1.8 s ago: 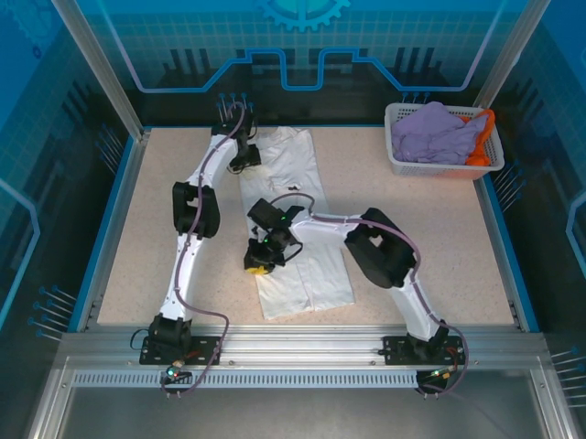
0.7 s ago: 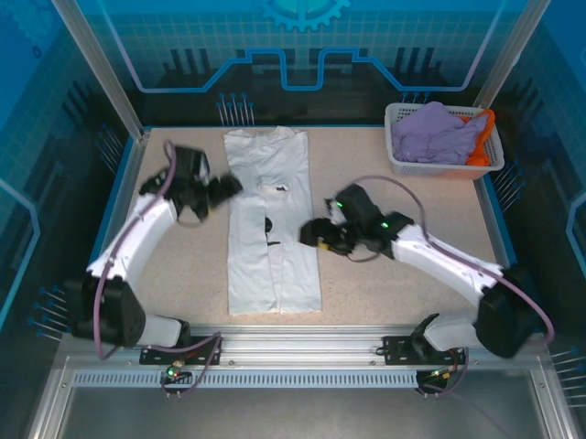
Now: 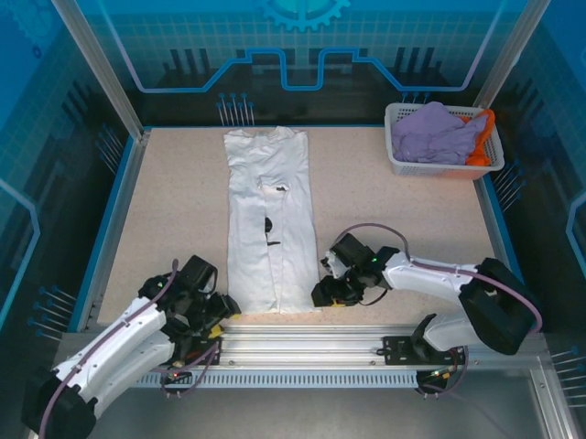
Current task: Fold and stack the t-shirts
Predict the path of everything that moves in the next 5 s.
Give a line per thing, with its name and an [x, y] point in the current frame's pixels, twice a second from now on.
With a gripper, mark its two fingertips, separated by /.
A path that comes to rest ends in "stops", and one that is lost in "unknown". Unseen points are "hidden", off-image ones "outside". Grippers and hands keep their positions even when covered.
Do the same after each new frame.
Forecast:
white t-shirt: [272, 222] [272, 222] [272, 222] [272, 222] [272, 217] [271, 209] [271, 201] [270, 198] [270, 198] [274, 204] [282, 221]
robot's left gripper: [222, 329]/[237, 317] [227, 322]/[236, 312] [229, 311]/[234, 306] [230, 309]/[230, 308] [231, 321]/[232, 321] [237, 295]/[237, 294] [235, 225]/[235, 224] [231, 212]/[237, 207] [236, 195]/[244, 188] [253, 262]/[261, 257] [245, 293]/[256, 288]
robot's right gripper: [315, 304]/[328, 304] [317, 305]/[330, 305] [318, 307]/[328, 308] [318, 309]/[319, 309] [326, 318]/[327, 318] [314, 288]/[314, 288] [309, 215]/[309, 215] [301, 200]/[307, 204] [309, 205]/[317, 211] [304, 246]/[308, 249] [314, 279]/[324, 284]

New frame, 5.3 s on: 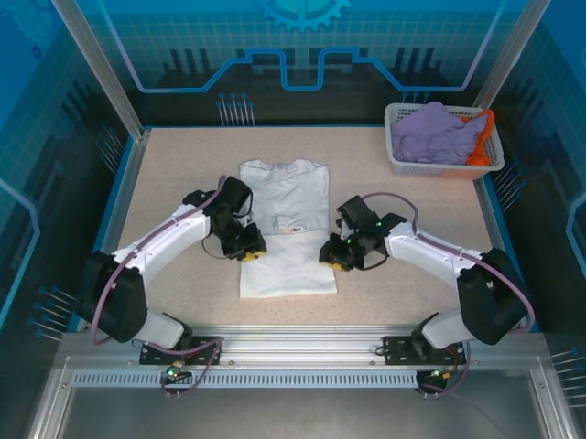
white t-shirt: [287, 230] [287, 229] [287, 229] [287, 229] [288, 231] [290, 233] [292, 235] stops
robot's left gripper: [257, 257]/[263, 255] [253, 245]/[255, 245] [246, 232]/[262, 221] [280, 285]/[287, 281] [253, 290]/[268, 286] [312, 304]/[315, 303] [268, 303]/[272, 303] [231, 294]/[242, 289] [246, 310]/[257, 302] [254, 308]/[260, 302] [257, 302]/[257, 302]
robot's right gripper: [322, 262]/[329, 265] [320, 241]/[322, 242] [325, 238]/[332, 244] [310, 279]/[315, 281] [319, 287]/[326, 290] [319, 296]/[322, 297] [327, 295]/[329, 296] [330, 289]/[337, 293] [349, 289]/[358, 296] [346, 297]/[355, 301] [346, 297]/[346, 297]

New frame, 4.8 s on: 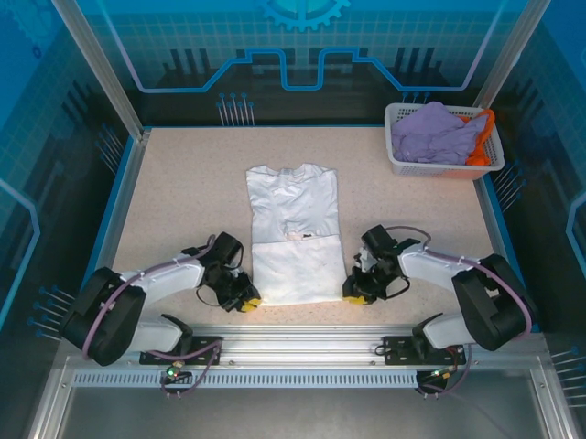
white t-shirt: [297, 236] [297, 238] [301, 251] [301, 238] [301, 219] [301, 215] [301, 216] [301, 227] [301, 237] [303, 243] [307, 245]
robot's left gripper: [255, 307]/[258, 304] [256, 307]/[257, 307] [251, 322]/[251, 321] [259, 238]/[259, 238] [258, 187]/[258, 187] [240, 180]/[251, 164] [286, 206]/[294, 198] [268, 256]/[278, 249] [300, 241]/[304, 238] [297, 277]/[301, 275] [248, 268]/[261, 266]
robot's right gripper: [344, 298]/[350, 300] [348, 301]/[348, 301] [355, 319]/[355, 319] [351, 242]/[352, 242] [335, 189]/[335, 189] [336, 174]/[346, 184] [315, 209]/[320, 213] [321, 252]/[329, 257] [323, 252]/[328, 255] [329, 274]/[333, 276] [337, 262]/[346, 268]

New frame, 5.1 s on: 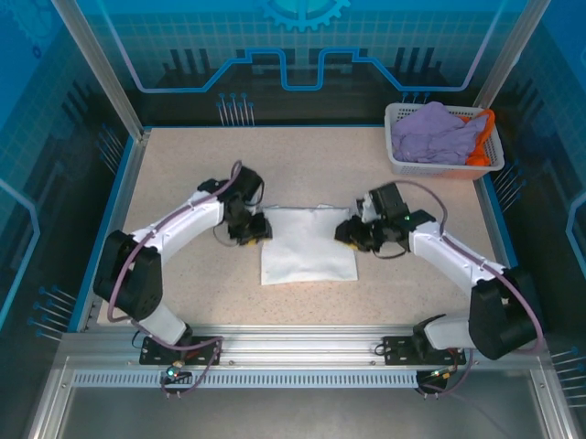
white t-shirt: [308, 245] [308, 245] [308, 245] [298, 237] [282, 222] [256, 205] [231, 188] [230, 188] [213, 183] [191, 176] [191, 176]
robot's left gripper: [257, 243]/[267, 240] [281, 212]/[282, 211] [257, 203]/[276, 195] [254, 247]/[273, 241] [259, 218]/[262, 218] [190, 180]/[196, 180] [173, 156]/[203, 150] [226, 200]/[253, 192] [207, 189]/[234, 184] [184, 180]/[211, 173] [173, 192]/[196, 172]
robot's right gripper: [336, 238]/[343, 242] [333, 212]/[338, 214] [341, 203]/[353, 209] [345, 224]/[361, 229] [360, 243]/[377, 248] [372, 258]/[390, 264] [372, 253]/[391, 259] [368, 254]/[387, 261] [373, 258]/[391, 265] [378, 260]/[396, 268] [373, 256]/[391, 263]

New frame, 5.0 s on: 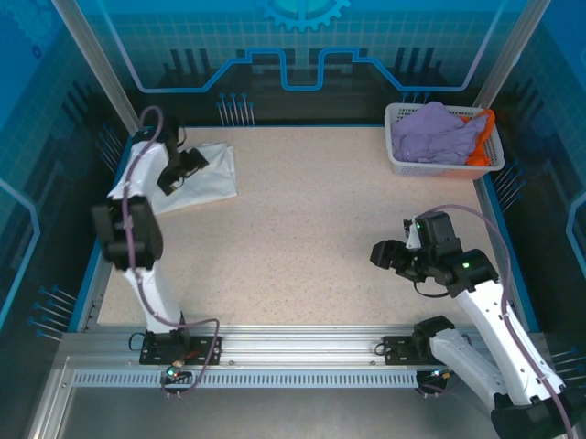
robot's left gripper: [175, 189]/[200, 171] [176, 231]/[189, 205] [177, 228]/[188, 203] [178, 211]/[187, 186] [177, 198]/[186, 172] [164, 179]/[182, 152] [156, 237]/[184, 219] [167, 230]/[196, 218] [176, 208]/[205, 200] [190, 205]/[220, 203] [190, 204]/[220, 203]
robot's right gripper: [374, 256]/[392, 264] [369, 255]/[387, 262] [374, 261]/[392, 269] [380, 267]/[398, 275] [381, 265]/[400, 273] [394, 221]/[429, 233] [388, 226]/[422, 223] [390, 229]/[422, 227] [380, 208]/[411, 204] [372, 216]/[402, 208] [377, 202]/[407, 197]

